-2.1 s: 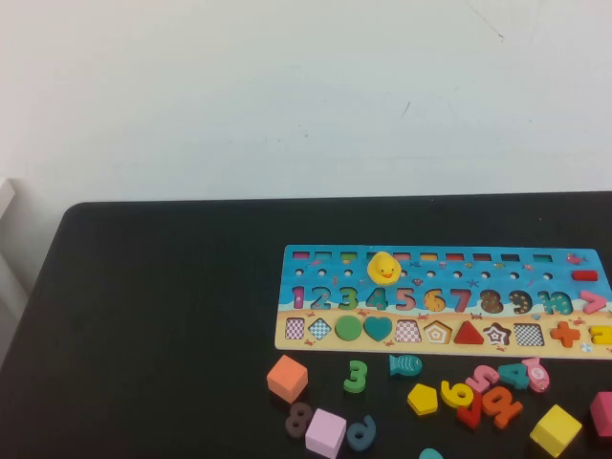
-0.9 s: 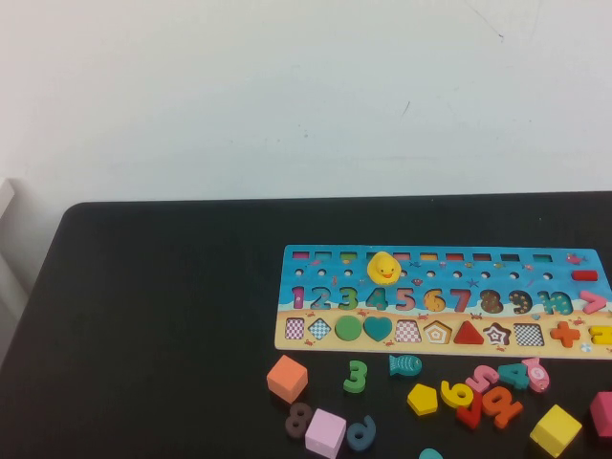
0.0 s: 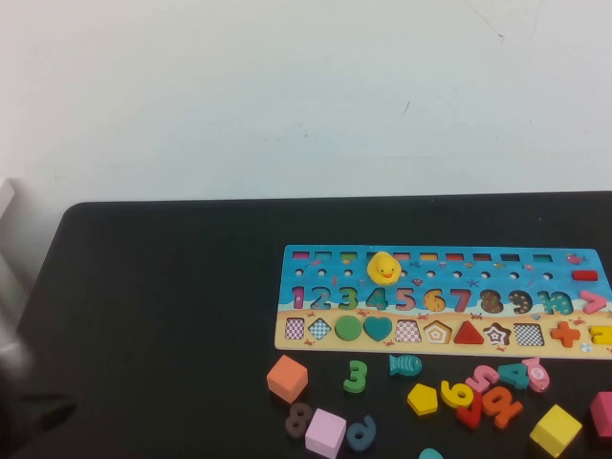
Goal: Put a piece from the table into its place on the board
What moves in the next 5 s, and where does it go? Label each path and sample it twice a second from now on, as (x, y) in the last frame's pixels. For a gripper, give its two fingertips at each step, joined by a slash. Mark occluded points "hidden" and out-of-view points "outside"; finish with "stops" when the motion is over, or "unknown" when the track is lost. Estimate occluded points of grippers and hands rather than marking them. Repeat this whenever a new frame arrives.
robot's left gripper: (75, 400)/(75, 400) (209, 325)/(209, 325) (370, 289)/(370, 289) (440, 401)/(441, 408) (445, 396)/(452, 433) (440, 357)/(450, 393) (429, 386)/(442, 420) (434, 378)/(449, 416) (440, 384)/(450, 409) (456, 341)/(465, 366) (452, 311)/(461, 335)

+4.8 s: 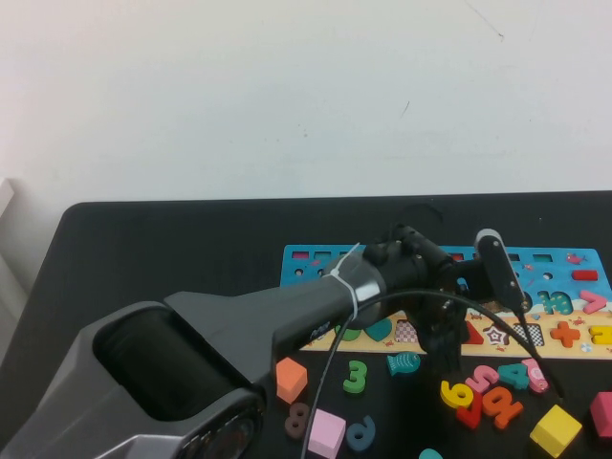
robot's left gripper: (458, 313)/(468, 337) (454, 312)/(464, 335) (452, 318)/(462, 341) (455, 315)/(465, 338) (453, 316)/(468, 345) (447, 306)/(463, 341) (435, 315)/(437, 317) (436, 329)/(436, 329) (442, 332)/(442, 332) (444, 333)/(444, 333) (446, 337)/(446, 337)

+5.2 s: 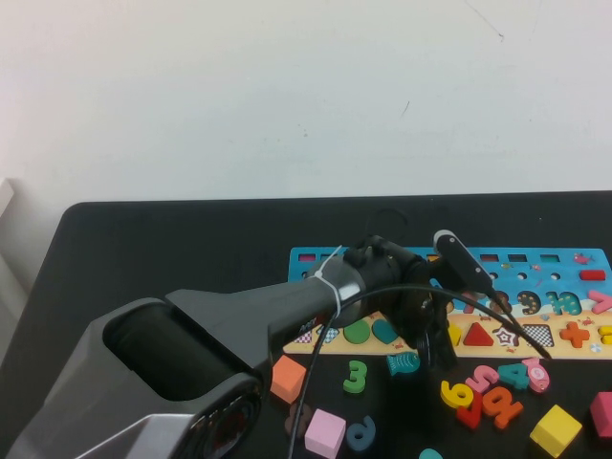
robot's left gripper: (449, 335)/(449, 335) (451, 335)/(451, 335) (447, 329)/(447, 329) (448, 336)/(448, 337) (449, 301)/(450, 302) (442, 243)/(442, 243) (341, 239)/(341, 239) (268, 284)/(268, 284) (79, 337)/(79, 337) outside outside

